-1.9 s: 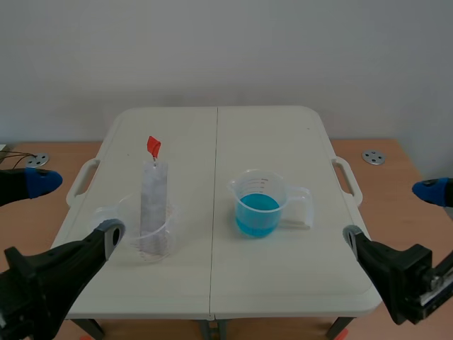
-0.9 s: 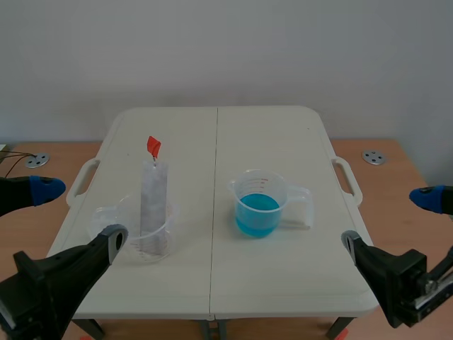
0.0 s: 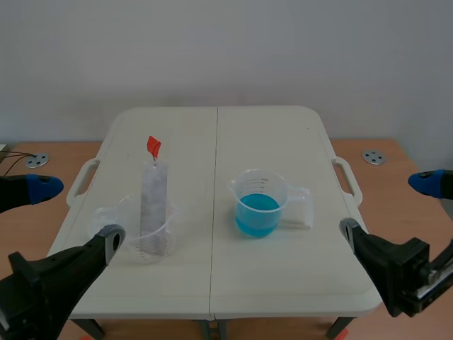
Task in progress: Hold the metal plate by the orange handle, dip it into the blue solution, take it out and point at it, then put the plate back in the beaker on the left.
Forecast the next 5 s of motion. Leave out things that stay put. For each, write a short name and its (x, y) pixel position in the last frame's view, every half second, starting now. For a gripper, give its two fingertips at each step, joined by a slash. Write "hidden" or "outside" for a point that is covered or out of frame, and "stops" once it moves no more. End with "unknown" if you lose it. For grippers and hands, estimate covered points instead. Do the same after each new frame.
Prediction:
robot's left gripper: (59, 191)/(114, 229) (59, 195)/(113, 235) (24, 228)/(56, 255) outside outside outside outside stops
robot's right gripper: (357, 223)/(422, 186) (328, 194)/(391, 150) (284, 170)/(343, 123) (244, 159)/(300, 107) (205, 159)/(262, 112) (207, 146)/(260, 107) (188, 162)/(237, 124) (163, 167)/(210, 130) (143, 167)/(189, 130) (137, 162)/(173, 134) (134, 155)/(162, 134)

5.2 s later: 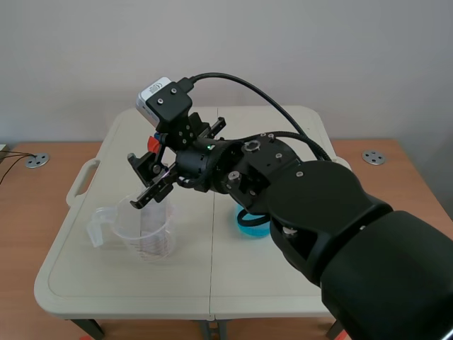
metal plate with orange handle: (154, 203) (154, 203) (153, 202) (150, 201) (136, 200) (119, 191) (107, 166) (109, 136) (130, 120) (188, 112) (242, 107)
robot's right gripper: (137, 155)/(161, 137) (146, 148)/(155, 141) (149, 144)/(151, 143) (139, 147)/(141, 146) (116, 157)/(117, 155) (97, 150)/(98, 149) (71, 108)/(73, 107) (81, 53)/(82, 51) (102, 32)/(104, 31) (191, 22)/(192, 21) (244, 16)/(246, 15)

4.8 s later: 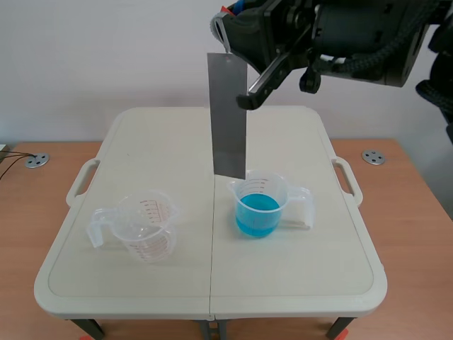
metal plate with orange handle: (228, 109) (264, 105) (286, 103) (282, 110) (277, 117) (274, 123) stops
robot's left gripper: outside outside outside (57, 186)/(57, 186) (145, 155)/(145, 155) (187, 175)/(187, 175) (218, 175)/(218, 175) (235, 164)/(235, 164) (240, 178)/(240, 178) (240, 178)/(240, 178) (182, 169)/(182, 169)
robot's right gripper: (225, 24)/(226, 23) (269, 17)/(270, 15) (297, 13)/(298, 11) (303, 24)/(305, 22) (286, 50)/(287, 48) (278, 59)/(279, 58) stops

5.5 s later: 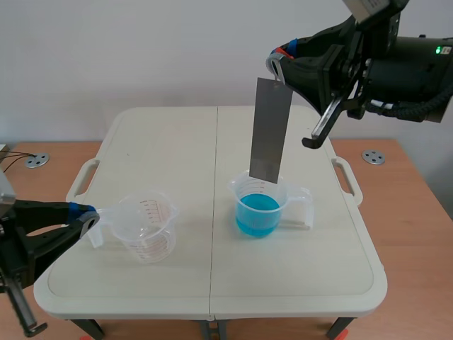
metal plate with orange handle: (270, 125) (269, 136) (268, 149) (266, 167) (261, 185) stops
robot's left gripper: (90, 216)/(90, 216) (18, 258)/(18, 258) outside outside outside outside stops
robot's right gripper: (277, 59)/(279, 57) (278, 72)/(279, 70) (264, 101)/(265, 100) (264, 118)/(265, 117) (263, 143)/(264, 141) (264, 146)/(264, 145) stops

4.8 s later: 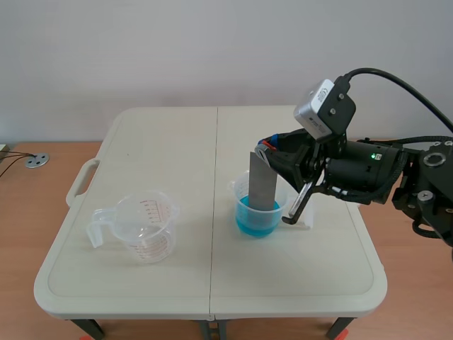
metal plate with orange handle: (263, 186) (263, 186) (263, 186) (262, 186) (260, 180) (258, 160) (259, 136) (258, 116) (256, 104) stops
robot's left gripper: outside outside outside outside outside outside outside (14, 241)/(14, 241) (85, 177)/(85, 177) (157, 134)/(157, 134) (197, 152)/(197, 152)
robot's right gripper: (264, 147)/(264, 146) (264, 147)/(264, 146) (264, 147)/(264, 146) (264, 147)/(264, 146) (263, 143)/(264, 142) (262, 108)/(263, 107) (268, 78)/(269, 76) (264, 48)/(265, 47) (266, 26)/(267, 24) stops

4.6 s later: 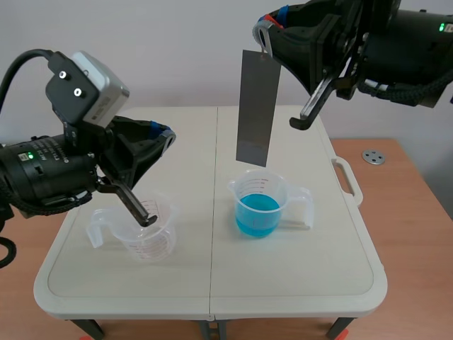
metal plate with orange handle: (257, 102) (257, 102) (258, 102) (258, 103) (258, 103) (258, 103) (257, 102) (256, 101) (226, 98) (180, 96) (156, 98)
robot's left gripper: (169, 137)/(169, 137) (201, 153)/(201, 153) (216, 161)/(216, 161) (216, 162)/(216, 162) (197, 164)/(197, 164) (141, 166)/(141, 166) (69, 188)/(69, 188) (3, 227)/(3, 227) outside outside outside
robot's right gripper: (266, 26)/(267, 25) (266, 26)/(267, 25) (266, 27)/(267, 25) (266, 27)/(267, 25) (266, 28)/(267, 27) (266, 29)/(267, 27) (266, 28)/(267, 27) (266, 25)/(267, 24) (232, 18)/(233, 16) (173, 12)/(175, 11) (123, 22)/(125, 20)

